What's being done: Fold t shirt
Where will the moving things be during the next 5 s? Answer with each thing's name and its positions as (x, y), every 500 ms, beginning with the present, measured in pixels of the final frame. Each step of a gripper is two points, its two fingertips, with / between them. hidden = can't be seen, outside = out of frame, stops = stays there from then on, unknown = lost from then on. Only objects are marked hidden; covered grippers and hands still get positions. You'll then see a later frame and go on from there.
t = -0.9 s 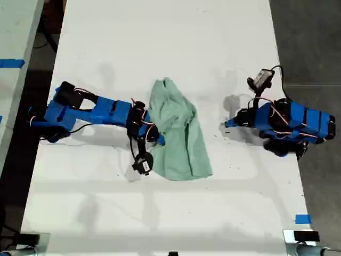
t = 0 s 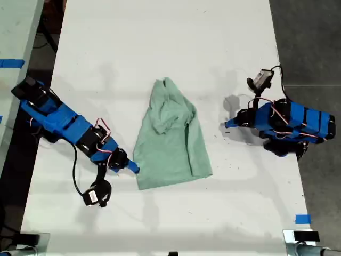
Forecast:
robot's left gripper: (121, 172)/(133, 173) (129, 175)/(141, 173) (140, 176)/(150, 174) (139, 174)/(140, 174) (156, 157)/(156, 157) (173, 153)/(174, 153) (174, 171)/(175, 171) (180, 163)/(191, 164) (179, 161)/(191, 159) (126, 145)/(140, 140) (106, 126)/(107, 125)

